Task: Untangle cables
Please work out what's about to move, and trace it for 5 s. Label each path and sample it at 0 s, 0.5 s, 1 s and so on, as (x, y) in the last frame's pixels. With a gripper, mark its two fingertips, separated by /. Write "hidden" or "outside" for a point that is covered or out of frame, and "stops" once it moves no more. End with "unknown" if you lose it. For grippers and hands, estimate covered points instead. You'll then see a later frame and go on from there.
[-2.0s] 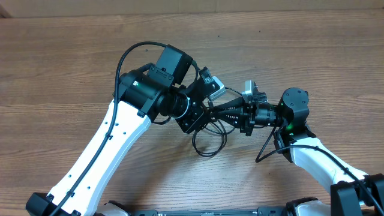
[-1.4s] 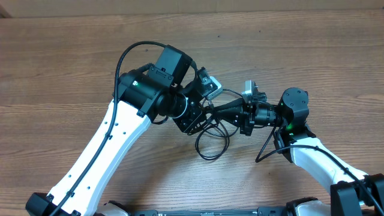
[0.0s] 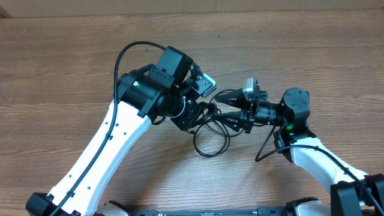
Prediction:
long thin black cable: (213, 127) (217, 128) (217, 127) (217, 130) (217, 131) (217, 131) (215, 132) (213, 132) (211, 132) (205, 131) (208, 133)
short black cable: (202, 120) (205, 121) (205, 121) (204, 122) (203, 123) (202, 124) (200, 123) (197, 121) (193, 115) (190, 115) (194, 119)
robot's left gripper: (196, 115)/(196, 115) (204, 117)/(204, 117) (204, 117)/(204, 117) (201, 114)/(204, 117) (202, 114)/(204, 117) (201, 113)/(201, 113) (201, 113)/(202, 113) (204, 109)/(204, 109) (198, 99)/(198, 99) (195, 103)/(195, 103) (205, 108)/(205, 108)
robot's right gripper: (213, 115)/(216, 99) (214, 109)/(214, 106) (214, 108)/(214, 103) (214, 108)/(214, 107) (213, 109)/(214, 109) (213, 109)/(213, 109) (213, 110)/(213, 110) (213, 110)/(213, 110) (214, 111)/(214, 111) (212, 120)/(215, 100) (214, 107)/(214, 107)

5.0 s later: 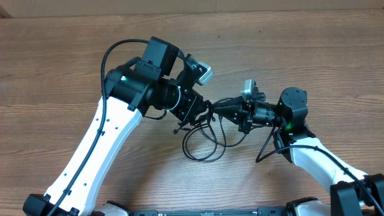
long thin black cable: (208, 133) (208, 133) (209, 134) (211, 133) (212, 133) (213, 129) (216, 124) (226, 121) (229, 120) (212, 124) (214, 127)
short black cable: (194, 119) (196, 119) (197, 119) (197, 115) (197, 110) (199, 107) (202, 104) (204, 106) (204, 108) (193, 108) (197, 117)
robot's left gripper: (205, 108)/(205, 108) (202, 107)/(203, 107) (207, 109)/(207, 109) (207, 109)/(207, 109) (201, 96)/(201, 96) (200, 93)/(200, 93) (198, 92)/(198, 92) (190, 96)/(190, 96) (189, 95)/(189, 95) (188, 97)/(188, 97) (197, 107)/(198, 107)
robot's right gripper: (214, 107)/(214, 107) (212, 118)/(216, 97) (212, 115)/(215, 97) (213, 108)/(213, 108) (214, 107)/(214, 107) (216, 102)/(216, 101) (222, 99)/(222, 99) (240, 104)/(240, 104) (239, 97)/(239, 97) (223, 102)/(230, 95) (221, 118)/(224, 103)

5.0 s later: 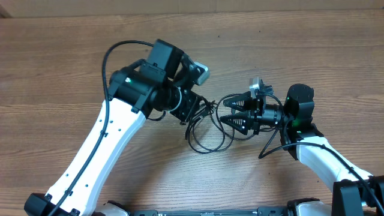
short black cable: (197, 117) (199, 119) (200, 121) (201, 123) (200, 124) (200, 125) (199, 128) stops
robot's left gripper: (197, 107)/(198, 107) (206, 112)/(206, 112) (215, 113)/(215, 113) (215, 112)/(215, 113) (215, 113)/(215, 113) (217, 115)/(217, 115) (216, 116)/(217, 116) stops
robot's right gripper: (221, 118)/(224, 103) (222, 119)/(223, 106) (222, 115)/(223, 110) (222, 118)/(223, 107) (222, 115)/(223, 109) (222, 119)/(223, 105) (222, 111)/(223, 110) (222, 111)/(222, 111) (228, 105)/(228, 105) (231, 114)/(232, 114) (229, 118)/(232, 123)

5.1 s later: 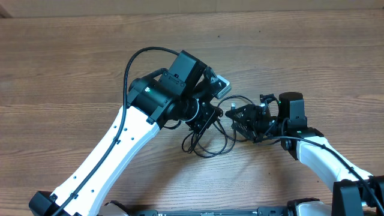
long thin black cable: (214, 131) (212, 132) (213, 131) (213, 130) (213, 130) (214, 130) (213, 130) (215, 127) (217, 124) (218, 123) (220, 121)
short black cable: (197, 129) (196, 129) (197, 127) (199, 125) (201, 123) (202, 124) (201, 125) (201, 122) (201, 118) (197, 117) (194, 116)
robot's left gripper: (214, 119)/(215, 119) (212, 118)/(212, 118) (210, 109)/(210, 109) (211, 104)/(211, 104) (213, 103)/(214, 103) (220, 107)/(220, 107) (215, 111)/(216, 111) (209, 108)/(209, 108) (192, 104)/(193, 104) (184, 101)/(184, 101) (181, 96)/(182, 96)
robot's right gripper: (227, 116)/(232, 126) (225, 107)/(230, 129) (223, 104)/(225, 118) (223, 104)/(223, 117) (219, 103)/(220, 114) (214, 105)/(215, 114) (214, 107)/(215, 109) (216, 108)/(216, 108) (239, 102)/(239, 102) (262, 96)/(259, 106) (262, 96)/(259, 107)

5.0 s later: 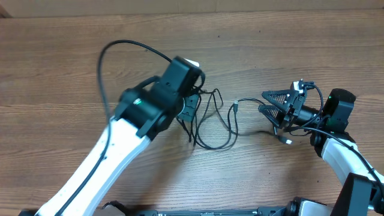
long thin black cable: (220, 121) (190, 120) (160, 119) (137, 118) (137, 118) (137, 118) (137, 118) (137, 118) (144, 113) (151, 107) (151, 111)
short black cable: (194, 116) (173, 117) (152, 119) (136, 120) (136, 120) (136, 120) (136, 120) (137, 120) (143, 103) (138, 77) (133, 84)
robot's left gripper: (181, 96)/(182, 96) (122, 73)/(123, 73) (118, 71)/(152, 77) (134, 82)/(174, 91) (150, 92)/(183, 96) (142, 98)/(171, 98) (148, 105)/(169, 105) (159, 107)/(159, 107) (157, 66)/(158, 66) (122, 44)/(122, 44) (123, 30)/(124, 30)

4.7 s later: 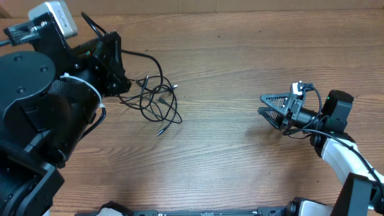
long thin black cable: (152, 104) (150, 115) (150, 115) (150, 115) (150, 115) (150, 115) (150, 115) (149, 114) (146, 112) stops
short black cable: (131, 67) (134, 96) (194, 89) (179, 97) (169, 100) (168, 101) (167, 101) (184, 106) (202, 113) (214, 117) (222, 120)
robot's left gripper: (119, 35)/(119, 35) (139, 74)/(139, 74) (199, 75)/(199, 75) (183, 71)/(183, 71) (174, 73)/(174, 73) (173, 76)/(173, 75) (170, 77)/(170, 77) (189, 80)/(189, 80) (218, 90)/(219, 90) (220, 89)/(220, 89) (225, 89)/(226, 89)
robot's right gripper: (261, 99)/(259, 109) (261, 100)/(259, 109) (260, 100)/(259, 110) (260, 102)/(258, 110) (249, 114)/(248, 106) (256, 103)/(254, 102) (254, 91)/(261, 82) (217, 126)/(228, 95) (214, 111)/(223, 94) (219, 101)/(219, 101) (217, 104)/(223, 95)

